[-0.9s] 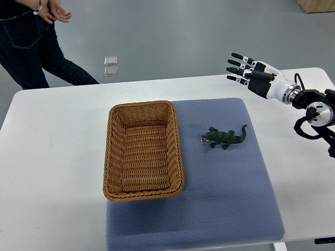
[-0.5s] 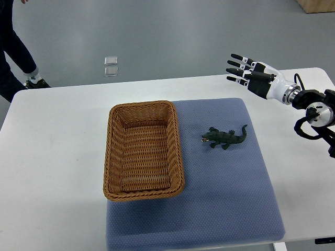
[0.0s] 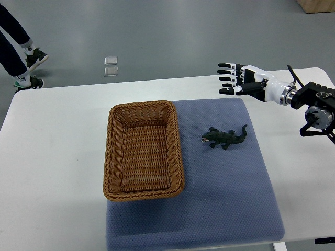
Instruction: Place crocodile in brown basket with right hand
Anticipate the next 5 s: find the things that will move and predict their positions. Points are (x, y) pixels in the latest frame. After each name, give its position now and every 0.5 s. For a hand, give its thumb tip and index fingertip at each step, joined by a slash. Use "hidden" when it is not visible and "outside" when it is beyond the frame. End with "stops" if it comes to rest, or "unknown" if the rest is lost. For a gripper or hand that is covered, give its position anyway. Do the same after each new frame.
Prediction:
dark green toy crocodile: (224, 138) (224, 138) (224, 138) (224, 137) (223, 137) (222, 134) (220, 130) (219, 123) (188, 116) (150, 115) (142, 143)
white and black robot hand: (236, 93)/(218, 65) (233, 120)/(210, 93) (230, 138)/(204, 110) (228, 140)/(203, 114) (226, 143)/(205, 122) (224, 142)/(206, 126) (223, 139)/(206, 124) (222, 131)/(205, 115) (193, 124)/(174, 108) (158, 123)/(135, 106) (150, 147)/(119, 127)

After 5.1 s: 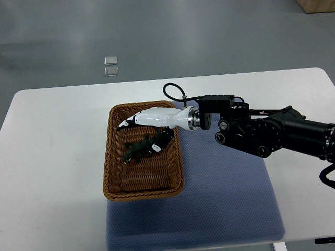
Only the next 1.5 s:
white and black robot hand: (150, 151)/(117, 129) (156, 121)/(133, 85) (218, 77)/(194, 49) (239, 82)/(223, 61)

